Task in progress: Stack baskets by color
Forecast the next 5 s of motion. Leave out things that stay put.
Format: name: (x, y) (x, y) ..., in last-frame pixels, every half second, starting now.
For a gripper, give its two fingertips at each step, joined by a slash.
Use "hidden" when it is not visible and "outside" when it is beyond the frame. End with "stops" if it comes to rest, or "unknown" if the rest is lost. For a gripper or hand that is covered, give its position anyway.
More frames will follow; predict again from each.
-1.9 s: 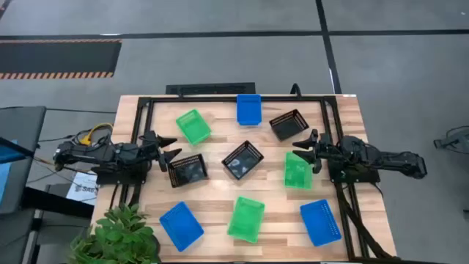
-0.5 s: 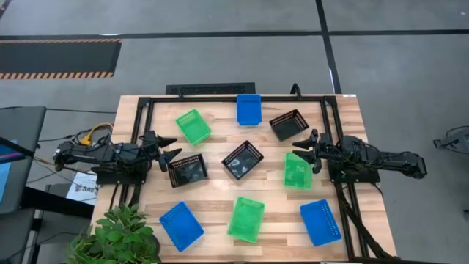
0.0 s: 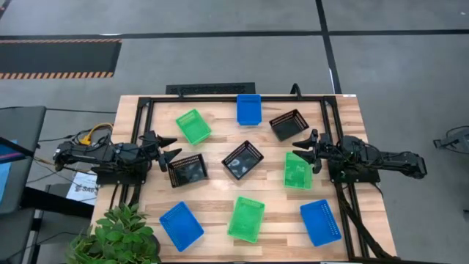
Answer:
robot's left gripper: (178, 140)/(182, 150) (178, 141)/(182, 148) (176, 137)/(180, 141) (174, 133)/(177, 135) (174, 133)/(176, 133) (174, 130)/(173, 130) (164, 119)/(158, 120) (166, 113)/(165, 116) (170, 138)/(177, 141) (171, 143)/(180, 147) (182, 140)/(189, 145)
robot's right gripper: (293, 152)/(292, 144) (293, 152)/(292, 144) (293, 151)/(292, 144) (293, 149)/(292, 146) (294, 145)/(293, 143) (294, 143)/(293, 141) (305, 123)/(304, 122) (294, 120)/(298, 117) (281, 137)/(288, 134) (262, 151)/(267, 147) (253, 147)/(258, 143)

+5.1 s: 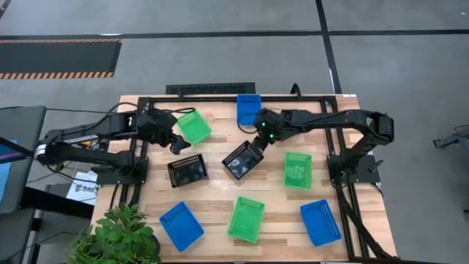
black plastic basket: (243, 160) (243, 160) (243, 160) (243, 160) (243, 160) (248, 161) (247, 155) (264, 119) (292, 117) stops
robot's left gripper: (183, 139)/(191, 144) (185, 136)/(193, 141) (188, 138)/(195, 143) (198, 125)/(206, 131) (194, 132)/(198, 136) stops
robot's right gripper: (253, 144)/(257, 140) (256, 134)/(261, 129) (257, 145)/(261, 139) (253, 149)/(257, 143) (253, 150)/(257, 144) (255, 149)/(256, 148) (254, 141)/(254, 141) (279, 105)/(279, 105) (303, 109)/(303, 109) (298, 112)/(299, 112) (299, 111)/(300, 111)

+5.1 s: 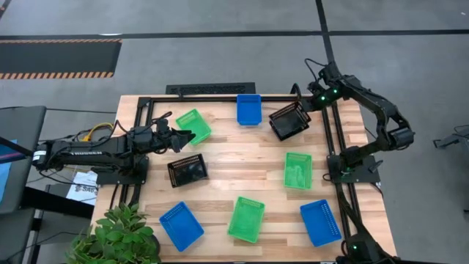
black plastic basket: (188, 171) (188, 171) (188, 171) (188, 171) (188, 171) (188, 171) (188, 171) (188, 171) (198, 166) (212, 149) (226, 121)
robot's left gripper: (192, 131)/(196, 134) (192, 131)/(196, 134) (193, 138)/(197, 142) (182, 145)/(188, 150) (182, 144)/(188, 149) (181, 145)/(188, 150) (175, 154)/(182, 162) (176, 161)/(181, 168) (186, 162)/(186, 162) (201, 150)/(201, 150) (215, 122)/(215, 122)
robot's right gripper: (300, 111)/(301, 110) (300, 115)/(300, 115) (299, 110)/(305, 109) (305, 110)/(311, 107) (301, 116)/(306, 113) (296, 109)/(300, 107) (292, 114)/(296, 112) (289, 121)/(293, 118) (285, 132)/(289, 128) (263, 134)/(268, 129) (250, 118)/(256, 114)

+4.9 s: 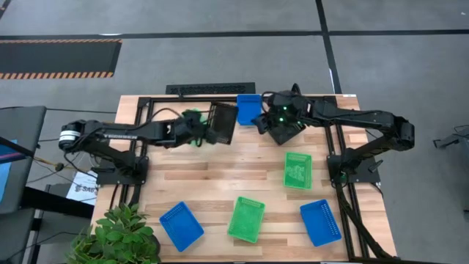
black plastic basket: (221, 123) (246, 113) (253, 112) (268, 109) (287, 117) (287, 121) (287, 122) (286, 125) stops
robot's left gripper: (210, 125)/(210, 125) (234, 112)/(234, 112) (240, 113)/(240, 113) (236, 109)/(245, 117) (211, 87)/(223, 94) (209, 87)/(221, 94) (210, 88)/(222, 95) (210, 88)/(221, 95) (204, 112)/(212, 121) (199, 116)/(207, 125) (200, 113)/(208, 121)
robot's right gripper: (251, 120)/(257, 116) (253, 113)/(260, 110) (260, 109)/(260, 109) (275, 100)/(275, 100) (296, 115)/(296, 115) (296, 124)/(297, 125) (295, 124)/(298, 127) (293, 125)/(299, 129) (290, 146)/(295, 147) (299, 160)/(305, 160) (311, 169)/(320, 168)

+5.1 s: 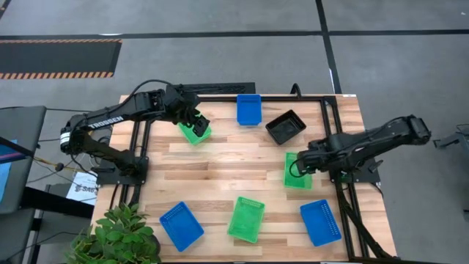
green plastic basket: (298, 170) (287, 163) (275, 155) (263, 147) (244, 140) (224, 133) (204, 126) (207, 128) (210, 129) stops
green plastic basket: (193, 127) (193, 127) (193, 127) (193, 127) (197, 128) (200, 128) (203, 129) (207, 131) (210, 132) stops
robot's left gripper: (200, 112)/(209, 121) (200, 112)/(208, 121) (197, 112)/(206, 120) (188, 114)/(198, 120) (174, 104)/(185, 108) (172, 104)/(183, 108) (171, 103)/(182, 107) stops
robot's right gripper: (311, 169)/(321, 167) (305, 171)/(314, 170) (304, 171)/(304, 171) (270, 141)/(270, 141) (224, 115)/(225, 115) (201, 111)/(201, 110) (208, 117)/(209, 116) (213, 121)/(215, 119) (215, 120)/(220, 114) (210, 115)/(214, 110) (215, 120)/(219, 114)

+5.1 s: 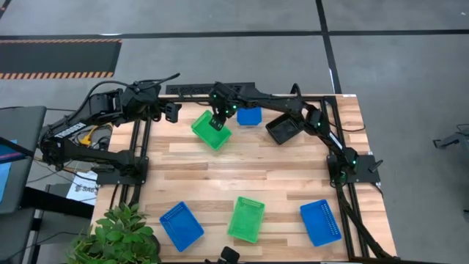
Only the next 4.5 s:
green plastic basket: (211, 130) (213, 129) (217, 130) (221, 130) (223, 132) (224, 132) (224, 132) (218, 128) (210, 121) (210, 121)
green plastic basket: (211, 133) (213, 133) (217, 133) (221, 133) (223, 133) (224, 133) (224, 134) (218, 130) (210, 122) (210, 122)
robot's right gripper: (214, 120)/(218, 114) (215, 120)/(217, 117) (218, 119)/(218, 119) (223, 120)/(224, 120) (224, 121)/(226, 118) (231, 135)/(234, 131) (238, 146)/(240, 141) (231, 149)/(233, 145) (230, 123)/(232, 120) (285, 144)/(287, 140)

